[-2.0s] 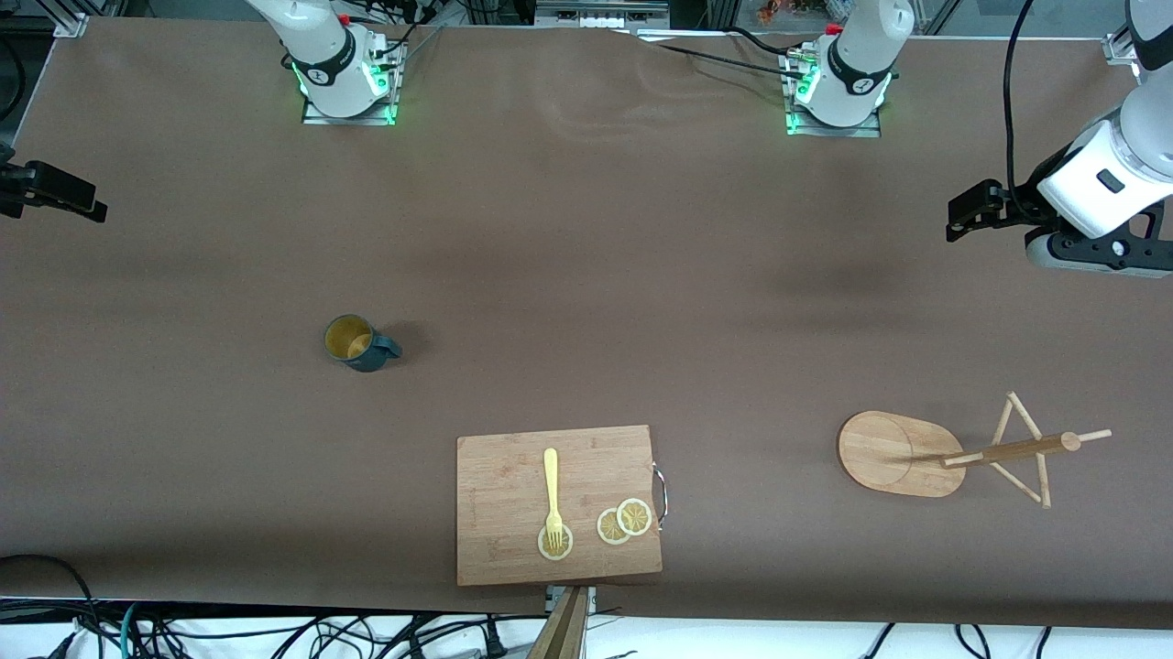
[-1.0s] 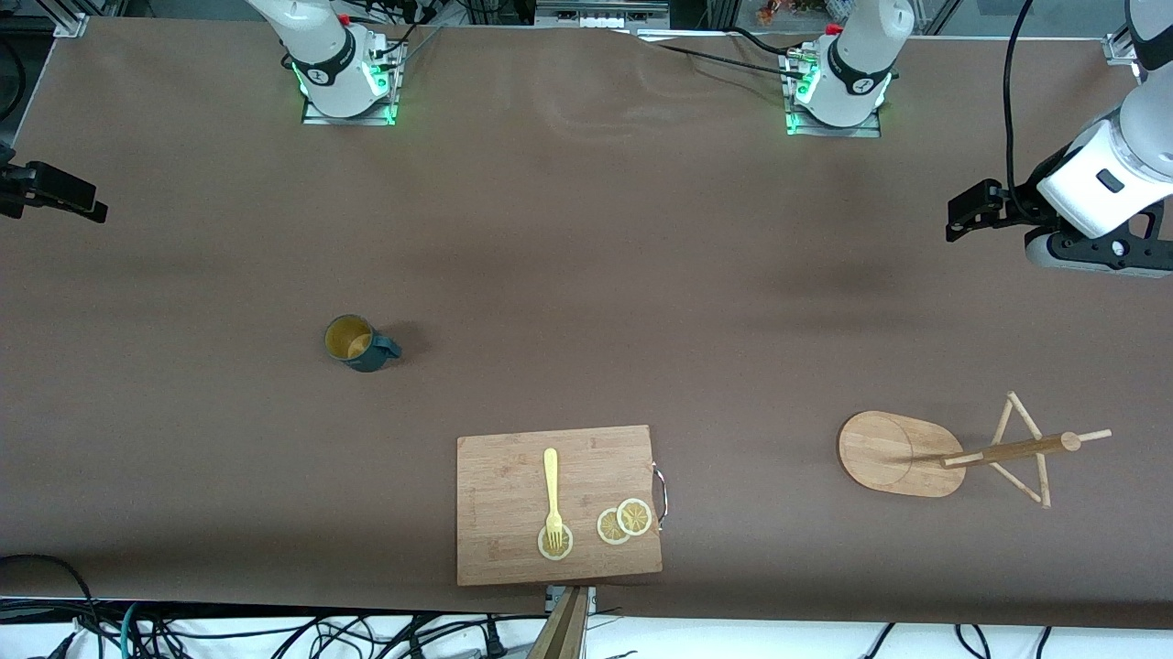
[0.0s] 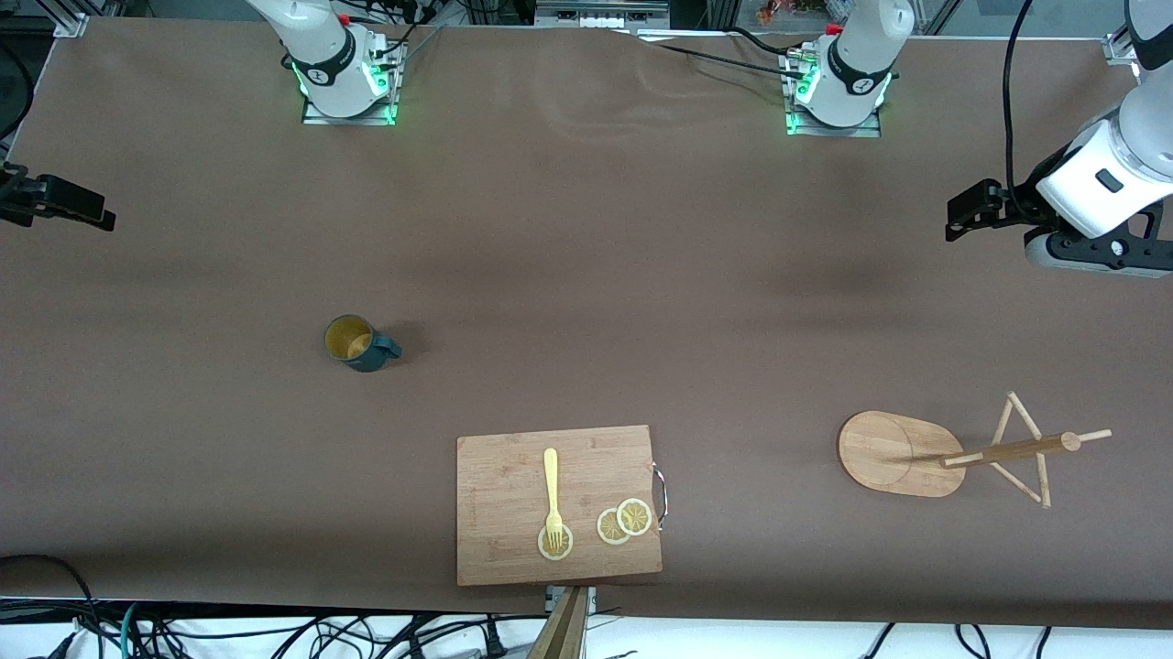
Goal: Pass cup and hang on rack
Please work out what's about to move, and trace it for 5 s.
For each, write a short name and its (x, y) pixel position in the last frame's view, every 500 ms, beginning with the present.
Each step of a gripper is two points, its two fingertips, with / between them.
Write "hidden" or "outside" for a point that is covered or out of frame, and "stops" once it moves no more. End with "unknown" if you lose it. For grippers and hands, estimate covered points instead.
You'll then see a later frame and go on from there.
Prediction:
teal mug with yellow interior: (359, 344) (359, 344) (359, 344) (359, 344) (359, 344) (359, 344) (359, 344) (359, 344) (365, 349) (436, 353) (575, 338)
robot's right gripper: (33, 218)/(109, 222) (61, 244)/(132, 248) (103, 280)/(167, 282) (179, 303)/(236, 306) (242, 312)/(294, 318) (278, 320)/(327, 327) (295, 330)/(341, 338) (319, 335)/(338, 337) (334, 343)/(336, 343) (401, 352)/(403, 352) (546, 331)/(547, 332)

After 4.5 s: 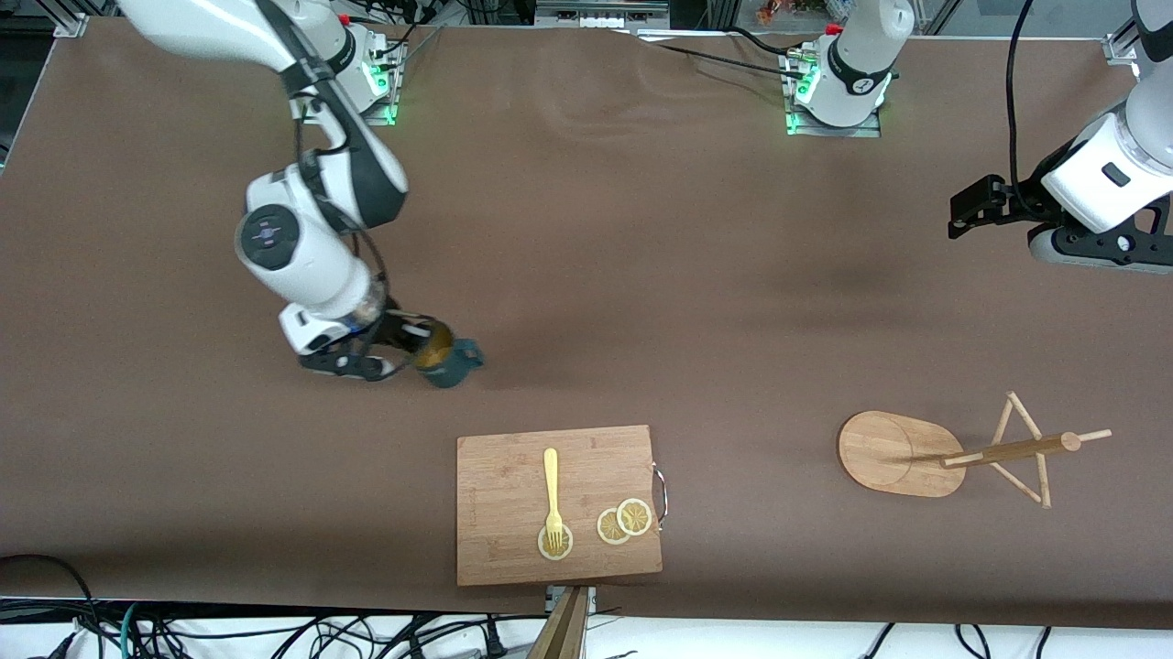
teal mug with yellow interior: (440, 353) (582, 337) (659, 302) (689, 273) stops
robot's left gripper: (953, 231)/(1025, 239) (953, 231)/(1025, 239) (953, 231)/(1025, 239) (953, 231)/(1025, 239) (953, 231)/(1025, 239) (953, 231)/(1025, 239) (953, 231)/(1025, 239) (953, 231)/(1025, 239) (946, 226)/(1018, 235) (918, 214)/(982, 239) (874, 196)/(911, 247)
robot's right gripper: (407, 351)/(409, 352) (551, 330)/(553, 330) (633, 293)/(635, 293) (670, 263)/(672, 263) (671, 252)/(682, 256) (664, 248)/(694, 258) (624, 255)/(675, 268) (514, 296)/(575, 296) (365, 331)/(431, 323) (172, 332)/(247, 321) (50, 275)/(131, 274)

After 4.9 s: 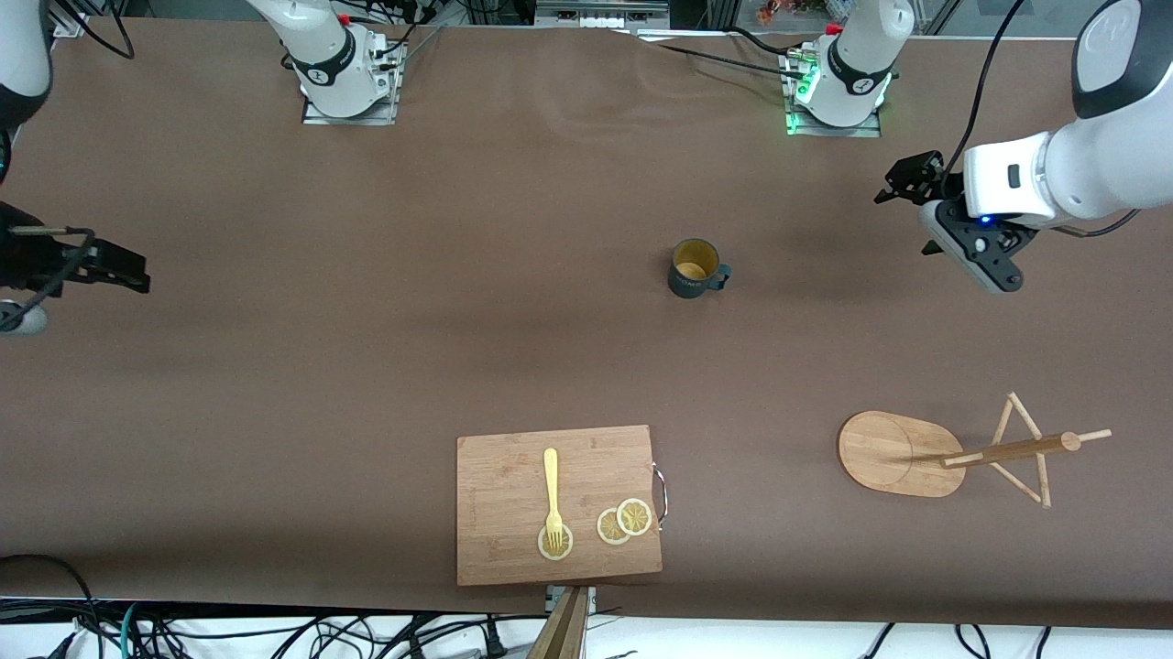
teal mug with yellow interior: (695, 267) (695, 267) (695, 267) (695, 267) (695, 267) (695, 267) (693, 267) (691, 268) (710, 277) (732, 287) (750, 286)
robot's left gripper: (881, 198)/(924, 245) (839, 223)/(852, 279) (798, 234)/(801, 286) (762, 242)/(765, 290) (737, 255)/(741, 300) (722, 256)/(725, 300) (710, 267)/(711, 288) (708, 270)/(709, 281) (725, 279)/(726, 290) (753, 287)/(754, 299) (770, 283)/(770, 294)
robot's right gripper: (63, 289)/(144, 285) (22, 238)/(105, 241) (31, 217)/(102, 220) (54, 220)/(127, 221) stops

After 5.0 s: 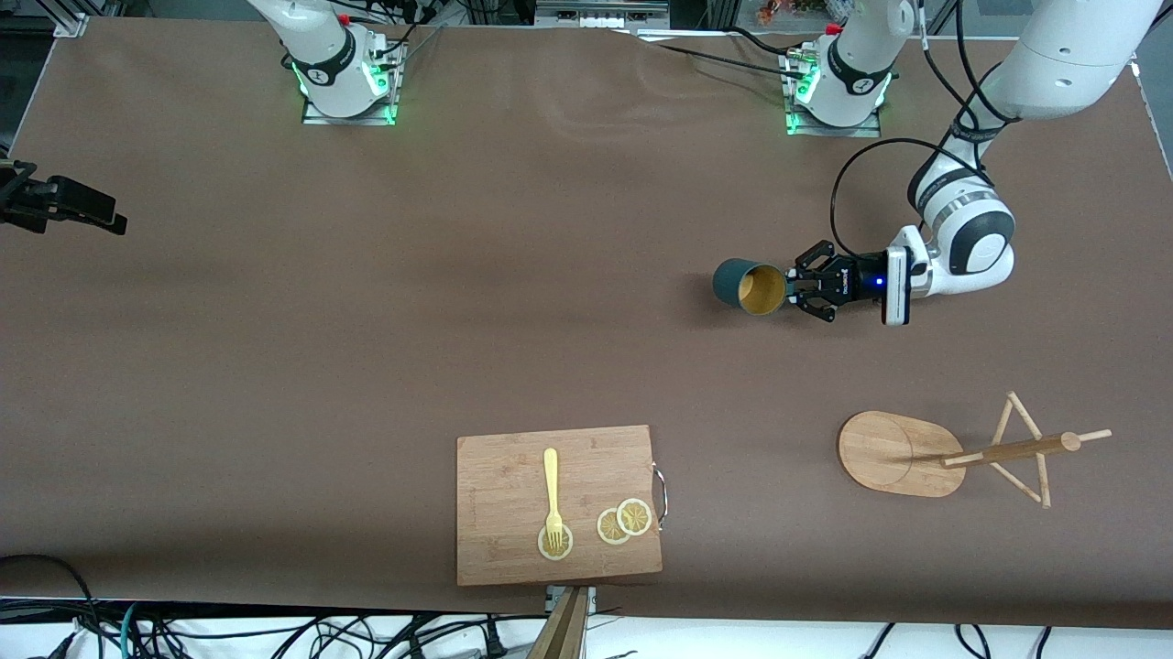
teal mug with yellow interior: (751, 286) (794, 286) (853, 299) (912, 312) (946, 315) (956, 312) (955, 308) (967, 313) (983, 344) (993, 375) (997, 390)
robot's left gripper: (770, 283)/(771, 294) (815, 277)/(812, 286) (878, 278)/(873, 284) (949, 291)/(942, 293) (968, 300)/(961, 300) (980, 297)/(973, 298) (980, 295)/(972, 295) (985, 296)/(978, 296) (1013, 328)/(1006, 327) (1024, 364)/(1016, 361) (1030, 390)/(1022, 387)

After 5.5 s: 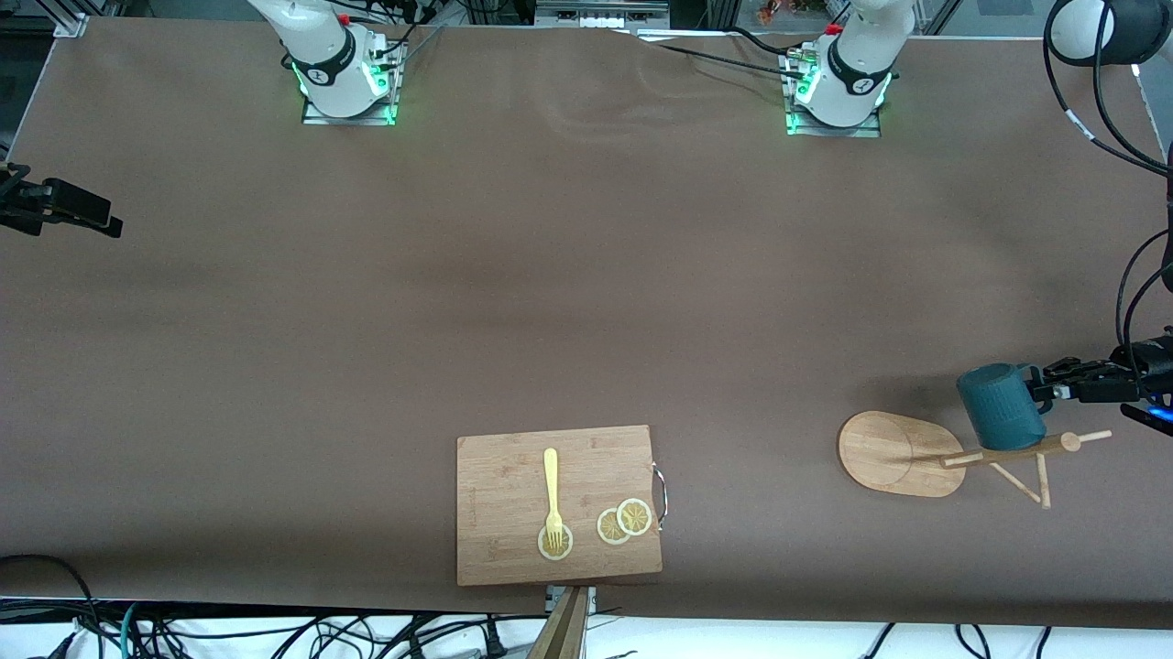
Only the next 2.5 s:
robot's left gripper: (1031, 393)/(1022, 389) (1049, 392)/(1021, 375) (1022, 361)/(1026, 350) (990, 306)/(1047, 311) (952, 277)/(1021, 289) (948, 248)/(1021, 265)

